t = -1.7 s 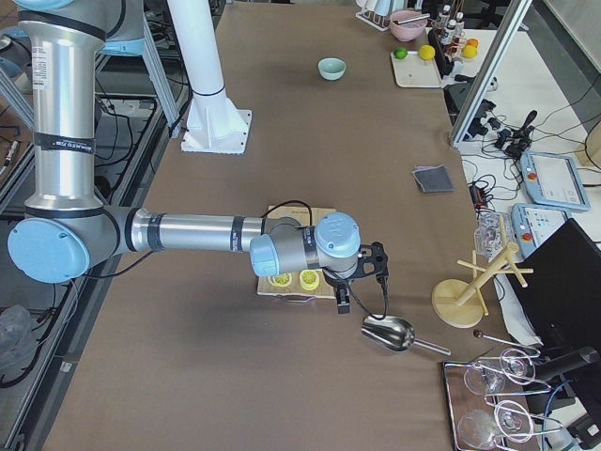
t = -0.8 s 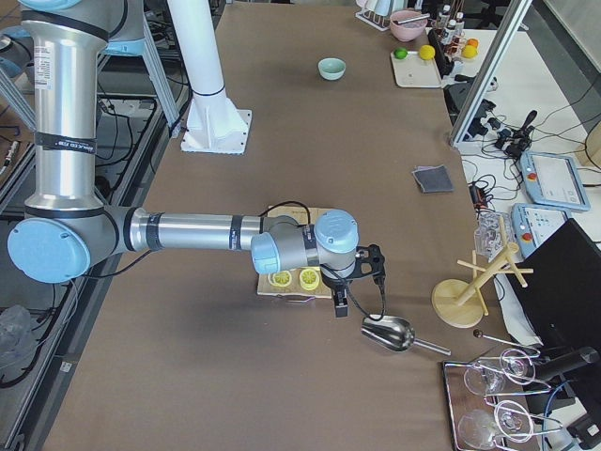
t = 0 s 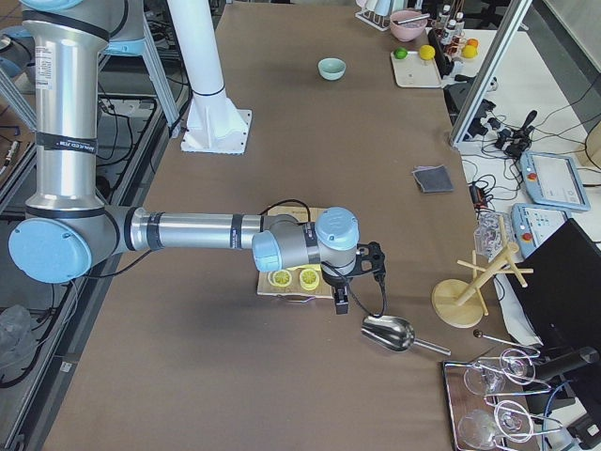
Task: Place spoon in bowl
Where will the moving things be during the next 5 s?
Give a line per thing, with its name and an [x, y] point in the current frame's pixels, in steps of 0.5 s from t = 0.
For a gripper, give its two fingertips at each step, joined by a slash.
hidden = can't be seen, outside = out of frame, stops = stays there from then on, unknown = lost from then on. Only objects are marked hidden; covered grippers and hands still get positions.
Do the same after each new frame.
robot's left gripper: outside outside outside outside outside/[345, 0] [347, 23]/[344, 29] [340, 43]/[336, 50] [335, 54]/[332, 61] [335, 61]/[332, 66] [334, 64]/[334, 64] [340, 73]/[340, 73]
robot's right gripper: [336, 276]/[340, 307] [335, 275]/[340, 307] [337, 274]/[342, 305] [337, 274]/[342, 305] [343, 265]/[351, 294] [343, 239]/[352, 267] [338, 224]/[346, 250] [339, 215]/[345, 241] [339, 209]/[345, 235] [339, 207]/[344, 233] [338, 205]/[341, 230]

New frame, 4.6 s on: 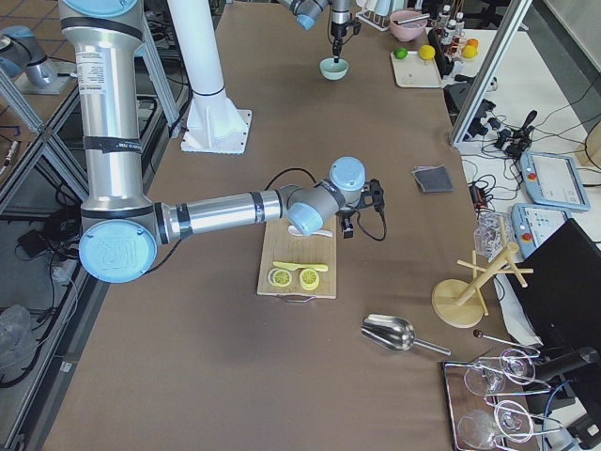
light green bowl: [333, 69] [331, 85] [329, 101] [326, 117] [324, 121] [321, 123] stops
white spoon: [309, 232] [309, 232] [309, 232] [309, 232] [309, 232] [309, 232] [310, 228] [322, 191] [327, 156] [324, 125] [322, 127]
robot's left gripper: [335, 64]/[335, 64] [341, 77]/[341, 78] [332, 101]/[332, 101] [325, 111]/[325, 112] [320, 115]/[320, 116] [319, 116]/[319, 117] [318, 113]/[318, 118] [321, 97]/[320, 105] [328, 67]/[325, 75] [339, 44]/[335, 51] [340, 43]/[335, 50]
robot's right gripper: [339, 206]/[345, 232] [337, 206]/[338, 231] [329, 214]/[328, 236] [320, 220]/[320, 242] [318, 221]/[317, 242] [315, 224]/[314, 243] [314, 231]/[314, 236] [325, 204]/[325, 208] [334, 151]/[333, 154] [330, 126]/[329, 129] [328, 121]/[326, 124]

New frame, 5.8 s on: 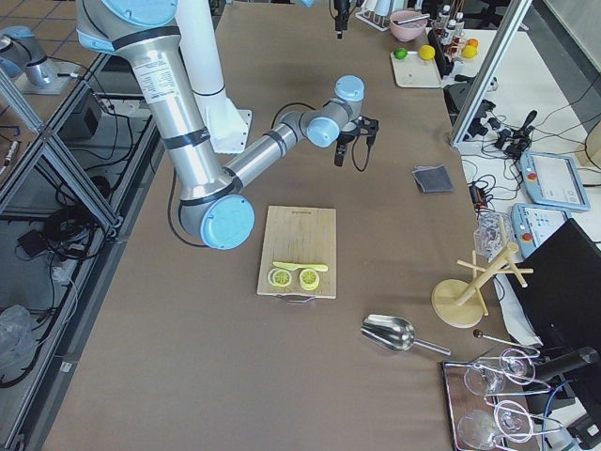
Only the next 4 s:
robot's left gripper: [344, 32]/[339, 40] outside/[344, 8] outside outside stops
robot's right gripper: [343, 144]/[339, 164] [350, 217]/[352, 243] [348, 262]/[355, 294] [349, 272]/[355, 304] [350, 271]/[356, 304] [350, 274]/[356, 306] stops

